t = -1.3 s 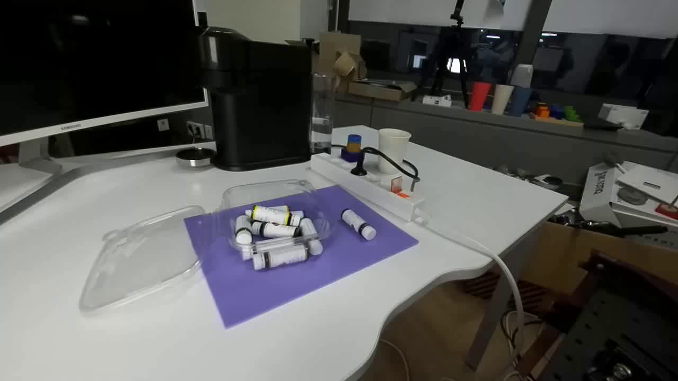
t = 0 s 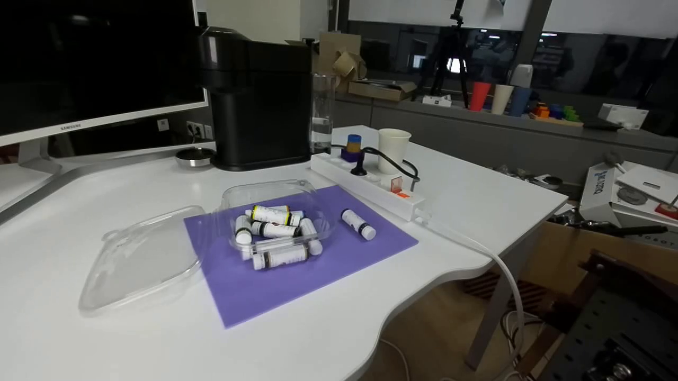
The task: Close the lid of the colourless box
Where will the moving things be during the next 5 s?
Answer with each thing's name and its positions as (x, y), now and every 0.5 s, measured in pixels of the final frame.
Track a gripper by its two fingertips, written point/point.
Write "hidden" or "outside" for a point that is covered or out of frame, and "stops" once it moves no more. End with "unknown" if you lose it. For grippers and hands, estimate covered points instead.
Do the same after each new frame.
robot gripper: outside (328, 78)/(368, 41) (329, 94)/(361, 53) (305, 137)/(324, 92) (262, 192)/(268, 140) (232, 224)/(231, 165) (220, 245)/(216, 182) (221, 270)/(213, 207) (215, 281)/(204, 219) (200, 291)/(190, 227) (178, 288)/(171, 225)

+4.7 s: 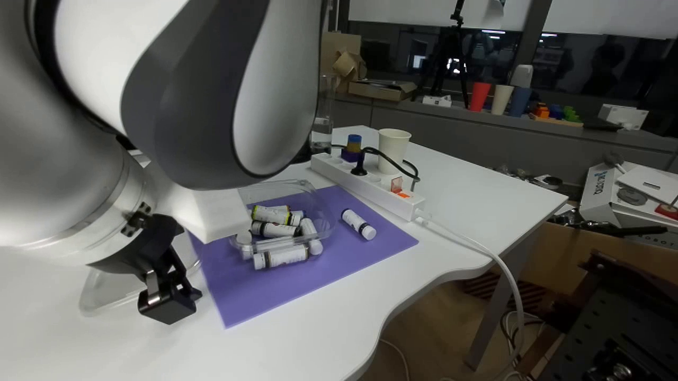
clear plastic box lid: (147, 256) (142, 248) (137, 237) (136, 220) (145, 199) (163, 181) (195, 170) (218, 170) (237, 172) (263, 201) (268, 207)
robot gripper: (195, 295)/(185, 230) (169, 284)/(164, 223) (149, 278)/(150, 219) (127, 249)/(141, 199) (125, 218)/(150, 178) (136, 182)/(171, 150) (179, 159)/(220, 132) (213, 157)/(260, 132) (235, 158)/(291, 137) (270, 170)/(327, 149) (297, 176)/(351, 155)

